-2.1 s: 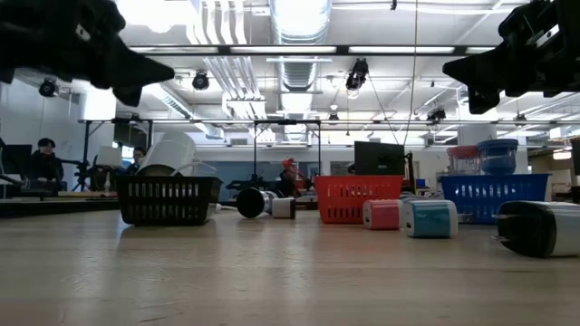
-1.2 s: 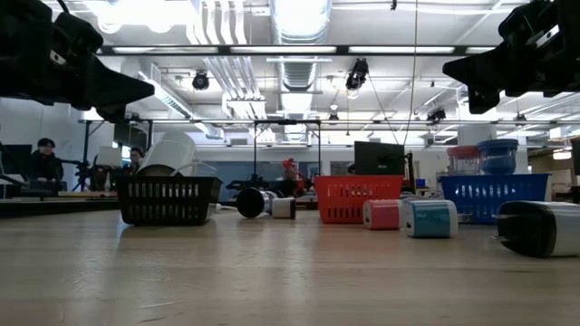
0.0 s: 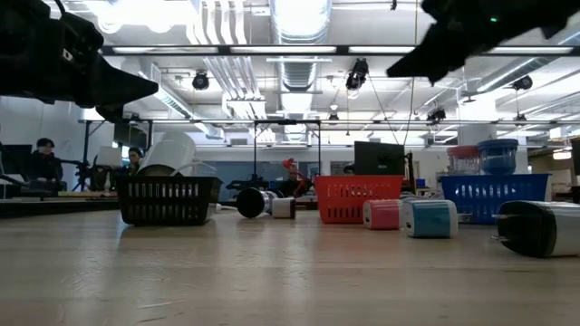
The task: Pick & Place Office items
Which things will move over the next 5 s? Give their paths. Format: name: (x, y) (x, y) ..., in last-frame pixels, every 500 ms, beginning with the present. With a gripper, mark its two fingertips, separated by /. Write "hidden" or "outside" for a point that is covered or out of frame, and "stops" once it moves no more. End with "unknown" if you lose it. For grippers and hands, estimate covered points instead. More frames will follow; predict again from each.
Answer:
robot's left gripper: (158, 88)/(157, 88) (158, 90)/(158, 90) (158, 90)/(158, 90) (170, 52)/(169, 51) (222, 68)/(223, 68) (262, 130)/(272, 128) (250, 172)/(270, 180) (246, 189)/(265, 196) (235, 193)/(251, 203) (233, 198)/(248, 206) (234, 205)/(242, 210)
robot's right gripper: (386, 75)/(386, 75) (367, 57)/(367, 57) (400, 54)/(400, 54) (422, 57)/(422, 57) (422, 61)/(422, 61) (422, 63)/(422, 63) stops

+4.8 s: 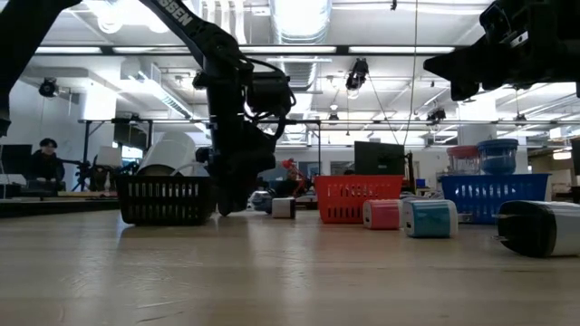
black-capped hourglass: (248, 201) (256, 199) (266, 158) (262, 127) (258, 96) (258, 76) (263, 72) (266, 69) (267, 70) (269, 69) (271, 66)
robot's left gripper: (231, 203)/(243, 209) (240, 202)/(246, 208) (251, 165)/(254, 170) (233, 120)/(229, 122) (238, 96)/(232, 93) (236, 92)/(230, 88) (243, 89)/(238, 84) (251, 87)/(248, 81) stops
robot's right gripper: (423, 66)/(423, 66) (423, 67)/(423, 67) (422, 69)/(422, 69) (418, 81)/(418, 81) (390, 49)/(390, 49) (343, 59)/(331, 65) (314, 56)/(299, 66) (299, 55)/(288, 65) (294, 61)/(285, 71) (288, 61)/(281, 69) (287, 62)/(282, 68)

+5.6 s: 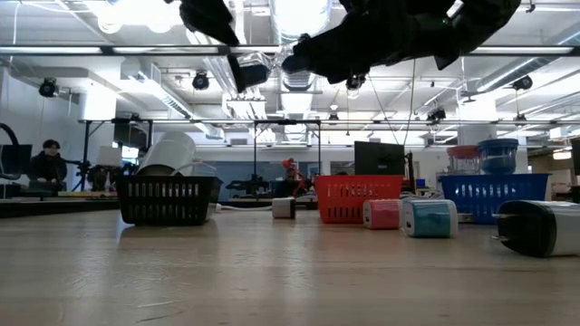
black-capped hourglass: (273, 62) (313, 32) (385, 14) (425, 14) (427, 25) (422, 38) (431, 60) (450, 97) (456, 116) (462, 135) (465, 154)
robot's left gripper: (241, 50)/(235, 32) (187, 45)/(182, 37) (168, 64)/(168, 63) (168, 70)/(168, 69) (168, 73)/(168, 72) stops
robot's right gripper: (293, 51)/(287, 60) (332, 19)/(321, 34) (408, 15)/(394, 33) (452, 11)/(434, 30) (458, 18)/(439, 36) (438, 29)/(429, 44) (446, 38)/(438, 51) (464, 70)/(448, 80) (472, 102)/(454, 108) (472, 114)/(456, 117) (472, 132)/(456, 133)

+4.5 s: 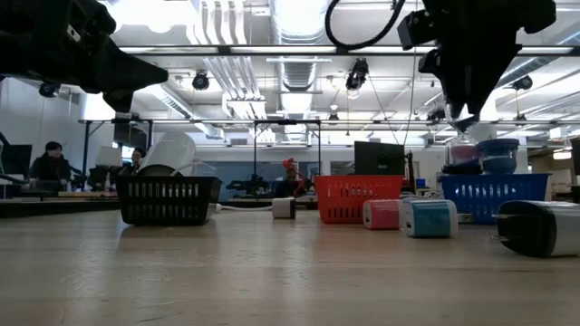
black-capped hourglass: (462, 135) (465, 154) (467, 168) (469, 173) stops
robot's right gripper: (472, 114)/(456, 117) (472, 132)/(456, 133) (480, 159)/(465, 158) (483, 163)/(465, 161) (487, 166)/(467, 164) (479, 113)/(456, 121) outside/(424, 8) (451, 5)/(448, 7) (465, 30)/(465, 30) (479, 32)/(479, 32) (471, 37)/(471, 37)

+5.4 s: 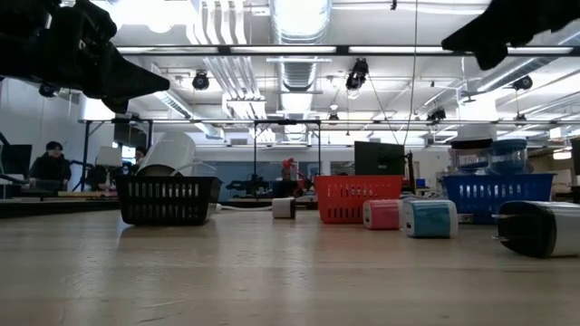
black rectangular charger: hidden hidden hidden hidden hidden hidden hidden hidden hidden (360, 116) (370, 64)
robot's right gripper: (442, 48)/(442, 48) (423, 76)/(423, 76) (402, 126)/(402, 126) (413, 170)/(407, 172) (411, 185)/(400, 185) (418, 199)/(405, 196) (423, 214)/(410, 209) (422, 217)/(414, 214) (406, 203)/(400, 202) (358, 147)/(355, 149) (356, 41)/(353, 50)

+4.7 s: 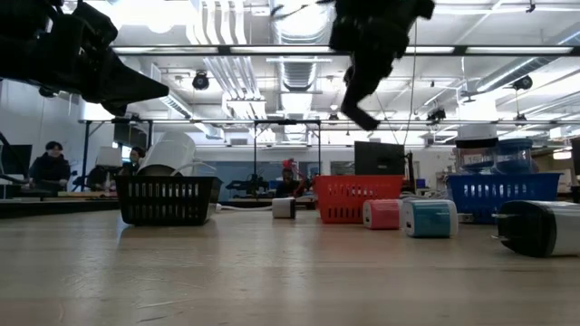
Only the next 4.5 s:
black rectangular charger: (360, 116) (387, 39) (427, 20) (443, 37) (445, 58) (432, 67) (415, 72) (396, 84) (374, 123) (352, 162)
robot's right gripper: (346, 105)/(344, 109) (376, 1)/(371, 14) outside/(426, 5) (456, 5)/(444, 17) (455, 35)/(444, 45) (454, 42)/(443, 51) (442, 37)/(433, 48) (383, 63)/(380, 73) (345, 107)/(344, 114) (335, 156)/(336, 158)

